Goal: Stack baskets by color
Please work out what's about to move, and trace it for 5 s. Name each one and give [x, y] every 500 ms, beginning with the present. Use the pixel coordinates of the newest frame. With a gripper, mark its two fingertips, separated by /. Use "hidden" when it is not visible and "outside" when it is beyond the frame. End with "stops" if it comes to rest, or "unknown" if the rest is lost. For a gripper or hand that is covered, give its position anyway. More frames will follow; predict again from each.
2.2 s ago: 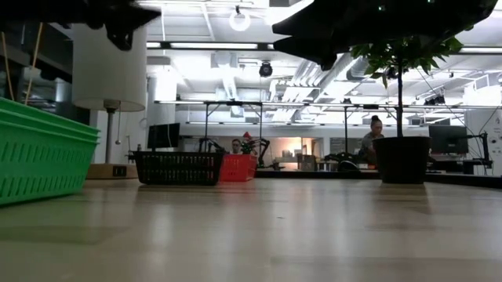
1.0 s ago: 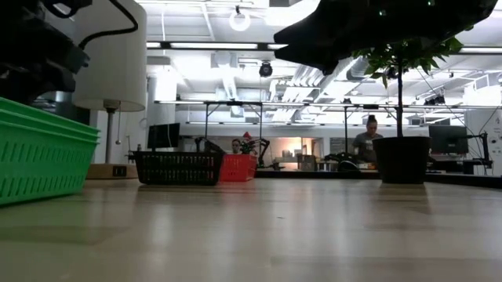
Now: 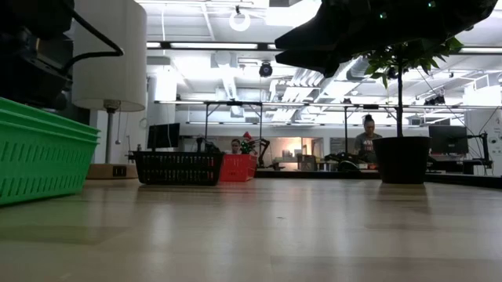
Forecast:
stack of green baskets: [38, 151] [43, 152] [47, 152] stops
black plastic basket: hidden hidden [79, 40] [169, 9] [178, 37] [175, 86] [172, 125] [171, 136] [173, 163] stops
robot's left gripper: outside outside [89, 19]/[89, 19] outside [146, 32]/[146, 32] [142, 91]/[142, 91] [138, 119]/[138, 119] [137, 127]/[138, 127] [133, 129]/[142, 124] [178, 50]/[183, 39] outside
robot's right gripper: [276, 47]/[276, 60] [276, 47]/[276, 60] [275, 46]/[275, 59] [275, 45]/[276, 60] [276, 47]/[276, 62] [276, 48]/[276, 63] [275, 54]/[279, 70] [279, 69]/[283, 82] [279, 70]/[284, 83] [274, 52]/[278, 64] [273, 44]/[277, 58]

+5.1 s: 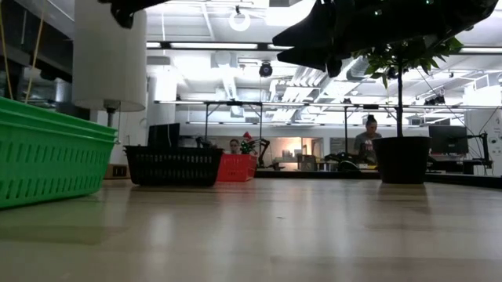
robot's right gripper: [273, 44]/[277, 58] [273, 44]/[277, 58] [273, 43]/[276, 57] [273, 43]/[276, 57] [273, 42]/[276, 56] [276, 27]/[273, 51] outside/[492, 85] outside outside outside [456, 86]/[456, 86]

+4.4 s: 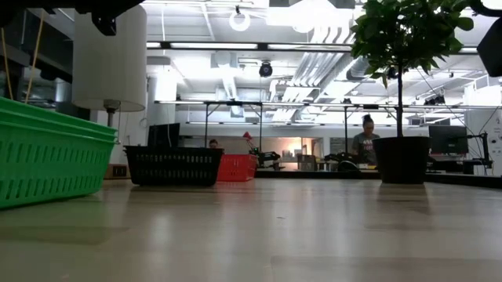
black plastic basket: hidden hidden [375, 66] [239, 60] [180, 100] [184, 118] [178, 144] [174, 160] stops
robot's right gripper: outside outside [370, 90]/[370, 90] [273, 92]/[273, 92] [216, 116]/[216, 116] [219, 130]/[220, 131] [219, 131]/[221, 133] [217, 121]/[231, 132] [315, 154]/[320, 152] [325, 55]/[323, 68] [324, 50]/[322, 61]

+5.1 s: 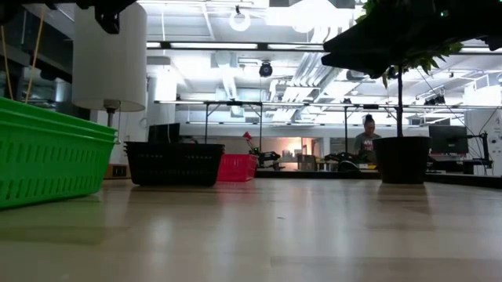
red plastic basket: hidden hidden hidden hidden hidden hidden [251, 48] [241, 94] [237, 131] [237, 148] [235, 164]
robot's left gripper: outside outside outside outside outside outside [226, 60]/[226, 60] [213, 112]/[213, 112] [213, 132]/[213, 132] [210, 142]/[212, 141] [220, 121]/[229, 116]
robot's right gripper: [324, 50]/[322, 61] [324, 52]/[322, 63] [327, 62]/[324, 71] [327, 64]/[324, 72] [327, 64]/[324, 73] [327, 64]/[325, 74] [328, 67]/[325, 76] [328, 68]/[326, 78] [323, 71]/[323, 82] stops

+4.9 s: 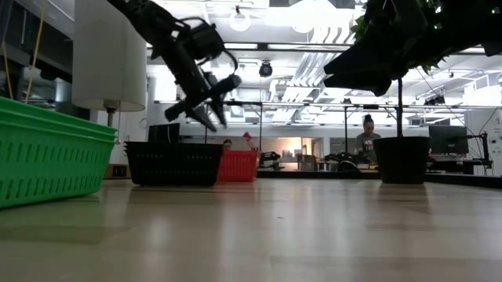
red plastic basket: hidden hidden hidden hidden hidden hidden hidden [311, 5] [319, 27] [270, 34] [246, 75]
robot's left gripper: [214, 131]/[222, 128] [235, 42]/[241, 31] outside outside outside outside [179, 1]/outside [179, 6]/outside outside outside outside
robot's right gripper: [325, 73]/[324, 84] [324, 68]/[323, 81] [322, 52]/[320, 68] [320, 46]/[317, 63] outside outside outside [366, 41]/[366, 41] [287, 32]/[287, 32] [283, 49]/[283, 49] [244, 62]/[244, 62]

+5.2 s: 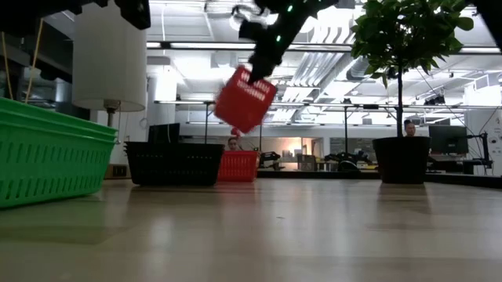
red plastic basket: [235, 168] [236, 168] [244, 168] stops
red plastic basket: [235, 164] [237, 164] [244, 164] stops
red plastic basket: [246, 100] [241, 126] [246, 132] [246, 139] [245, 146] [245, 146] [245, 149] [246, 152] [246, 160] stops
robot's left gripper: outside outside outside outside outside outside outside outside outside outside [178, 4]/outside
robot's right gripper: [247, 82]/[247, 82] [238, 111]/[238, 111] [241, 117]/[241, 117] [242, 118]/[242, 116] [246, 113]/[244, 107] [228, 104]/[228, 104] [220, 118]/[220, 118] [233, 128]/[233, 128] [229, 124]/[229, 124] [201, 40]/[201, 40] [238, 12]/[238, 12]

